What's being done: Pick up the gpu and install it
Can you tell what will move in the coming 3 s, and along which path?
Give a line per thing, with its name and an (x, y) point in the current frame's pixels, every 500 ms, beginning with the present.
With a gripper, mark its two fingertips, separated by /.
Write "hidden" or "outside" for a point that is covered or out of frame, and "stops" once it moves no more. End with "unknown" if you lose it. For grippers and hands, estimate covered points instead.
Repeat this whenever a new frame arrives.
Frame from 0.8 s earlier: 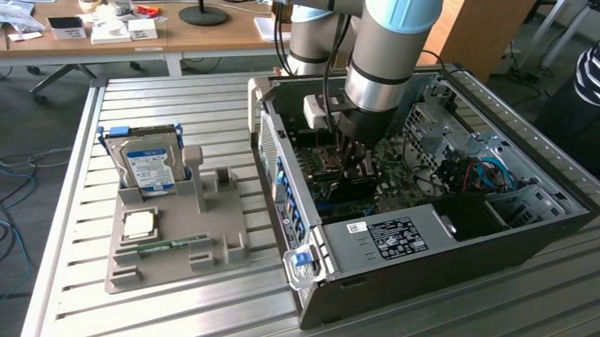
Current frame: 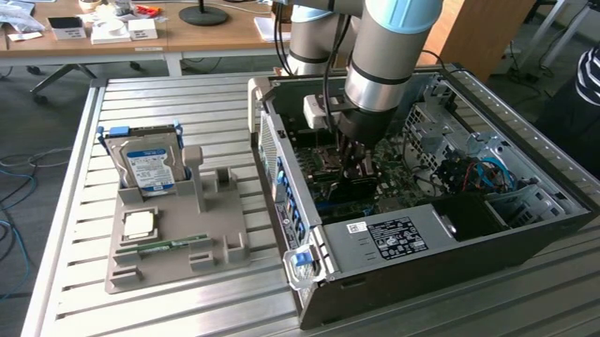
gripper: (345, 176)/(345, 176) (345, 176)/(345, 176) (346, 172)/(346, 172) (348, 166)/(348, 166) (349, 160)/(350, 160) (351, 154)/(352, 154) (353, 148)/(353, 149)

